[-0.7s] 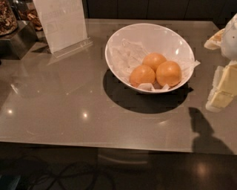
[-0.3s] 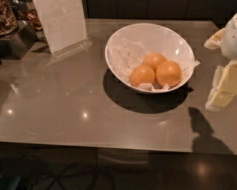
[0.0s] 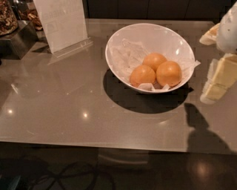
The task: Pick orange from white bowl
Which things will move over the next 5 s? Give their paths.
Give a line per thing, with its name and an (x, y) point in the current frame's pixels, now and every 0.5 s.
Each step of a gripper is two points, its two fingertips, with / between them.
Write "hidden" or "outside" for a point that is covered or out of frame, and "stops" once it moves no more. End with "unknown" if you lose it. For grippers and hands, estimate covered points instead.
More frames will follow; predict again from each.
robot gripper: (204, 101)/(200, 41) (188, 86)/(185, 35) (183, 80)/(181, 33) (177, 80)/(182, 38) (173, 80)/(179, 45) (170, 79)/(176, 53) (166, 80)/(171, 58) (161, 83)/(166, 62) (160, 85)/(165, 64) (160, 86)/(166, 65) (161, 86)/(167, 66)

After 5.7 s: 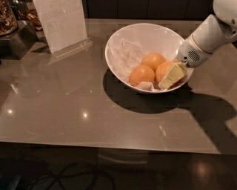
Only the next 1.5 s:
orange: (168, 74) (169, 69) (170, 65) (171, 62)
robot gripper: (161, 87)/(168, 66) (162, 83)/(170, 61) (164, 79)/(172, 56) (164, 76)/(173, 53)

